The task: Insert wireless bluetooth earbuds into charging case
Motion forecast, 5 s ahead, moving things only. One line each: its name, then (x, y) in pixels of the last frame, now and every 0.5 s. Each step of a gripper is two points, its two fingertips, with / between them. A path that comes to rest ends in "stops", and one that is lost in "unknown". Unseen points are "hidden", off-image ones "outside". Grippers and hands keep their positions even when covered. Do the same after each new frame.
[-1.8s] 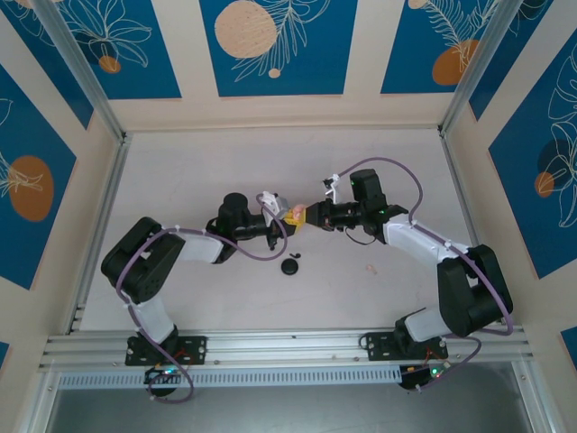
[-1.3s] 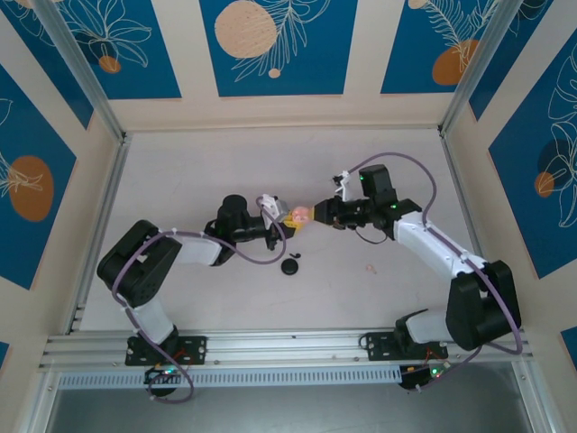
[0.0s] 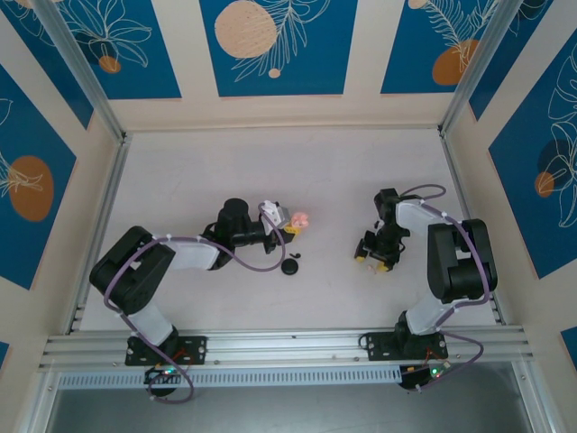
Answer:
pink charging case: (299, 221) (299, 221) (299, 222) (298, 222) (298, 223) (301, 232) (303, 236) (304, 235) (304, 234) (305, 232) (305, 229)
pink earbud: (371, 269) (369, 269) (367, 269) (365, 269) (364, 268) (361, 261) hidden hidden hidden hidden hidden
pink earbud: (302, 217) (302, 218) (301, 218) (301, 219) (301, 219) (304, 229) (306, 232) (307, 232) (306, 230) hidden (307, 225)
robot's left gripper: (299, 224)/(300, 228) (298, 224)/(300, 228) (298, 225)/(299, 229) (297, 225)/(299, 229) (297, 226)/(299, 230) (301, 239)/(302, 243) (303, 240)/(304, 244) (305, 239)/(306, 243) (306, 238)/(307, 242) stops
robot's right gripper: (367, 261)/(383, 267) (364, 264)/(378, 269) (368, 262)/(378, 266) (369, 267)/(377, 270) (370, 267)/(376, 269) (361, 249)/(367, 250) (337, 224)/(343, 223) (323, 224)/(328, 222) (318, 225)/(324, 222) (314, 226)/(320, 223) (311, 230)/(320, 225)

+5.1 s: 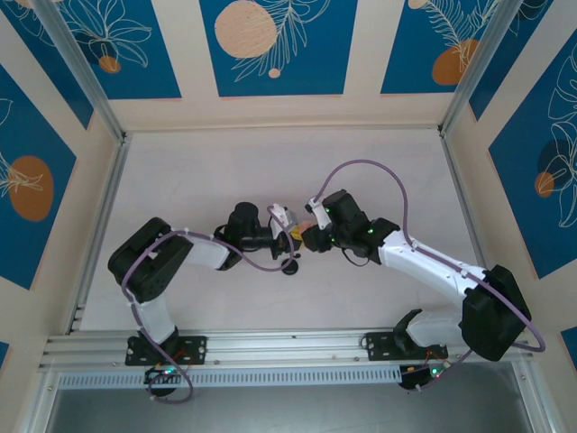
robot's left gripper: (307, 234)/(309, 237) (307, 231)/(309, 235) (305, 227)/(306, 231) (303, 227)/(305, 231) stops
robot's right gripper: (311, 230)/(321, 225) (314, 223)/(327, 220) (323, 219)/(334, 221) (315, 224)/(330, 231) (314, 222)/(327, 228) (315, 220)/(329, 226) (313, 218)/(325, 223) (307, 224)/(323, 230) (310, 224)/(323, 229) (313, 221)/(325, 226) (313, 217)/(324, 222)

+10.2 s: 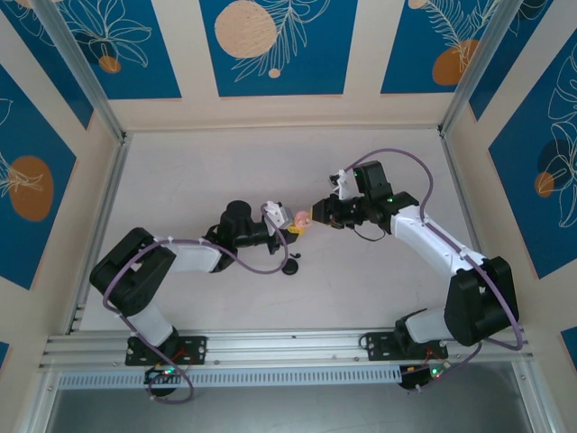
pink charging case: (302, 219) (302, 220) (304, 221) (306, 221) (307, 223) (308, 226) (308, 224) (308, 224) (325, 218) (348, 221) (356, 223)
robot's left gripper: (302, 223)/(304, 228) (302, 224)/(304, 229) (306, 225)/(307, 230) (308, 223)/(309, 227) (308, 223)/(309, 227) (309, 226)/(310, 231) (310, 225)/(311, 230) (310, 225)/(310, 230) (303, 212)/(310, 231) (294, 218)/(304, 235) (286, 228)/(291, 247)
robot's right gripper: (314, 213)/(317, 214) (312, 217)/(315, 218) (321, 198)/(332, 201) (309, 202)/(316, 206) (304, 206)/(309, 207) (323, 208)/(331, 196) (319, 224)/(322, 209) (315, 226)/(315, 219) (334, 218)/(335, 215) (356, 222)/(358, 221) (363, 224)/(365, 223)

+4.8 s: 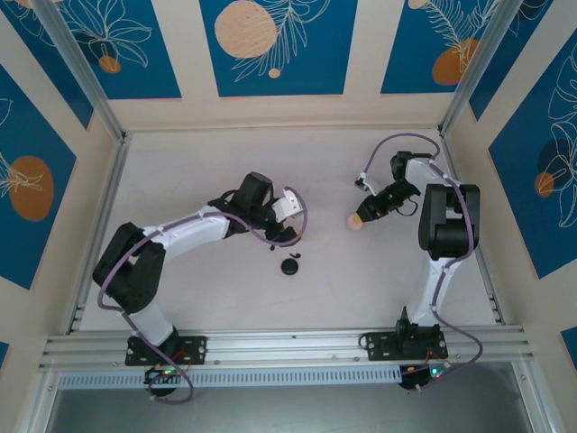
robot's left gripper: (295, 217)/(301, 235) (275, 235)/(279, 255) (277, 242)/(278, 263) (282, 245)/(281, 267) (287, 253)/(286, 273) (288, 256)/(294, 275) (285, 260)/(293, 275) (286, 262)/(291, 273) (283, 261)/(287, 273) (294, 262)/(295, 276) (298, 260)/(299, 273)
robot's right gripper: (362, 223)/(365, 222) (365, 227)/(369, 226) (367, 224)/(375, 221) (361, 200)/(372, 196) (351, 204)/(363, 202) (356, 196)/(369, 195) (358, 199)/(371, 199) (358, 202)/(372, 201) (353, 210)/(365, 217) (332, 234)/(339, 241) (314, 257)/(321, 263)

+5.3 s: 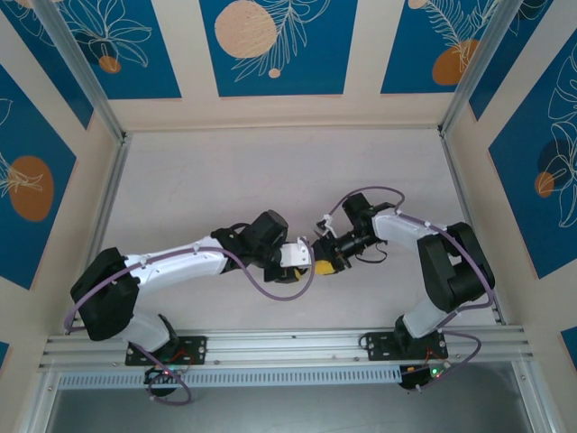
black charging case: (302, 269) (303, 269) (309, 250) (310, 242) (310, 234) (310, 228) (309, 228) (309, 228) (301, 224) (282, 217) (263, 210)
robot's left gripper: (298, 260)/(299, 273) (299, 260)/(299, 273) (299, 239)/(304, 265) (304, 214)/(308, 232) (309, 224)/(309, 240) (309, 226)/(309, 237) (308, 229)/(308, 237) (308, 230)/(308, 236) (306, 230)/(306, 235) (291, 227)/(292, 231) (256, 210)/(260, 212)
robot's right gripper: (307, 266)/(314, 271) (304, 266)/(308, 269) (314, 248)/(316, 249) (328, 222)/(329, 219) (322, 228)/(322, 224) (317, 229)/(317, 225) (314, 230)/(315, 225) (313, 228)/(314, 217) (318, 212)/(322, 202) (322, 199)/(328, 192) (317, 215)/(328, 217)

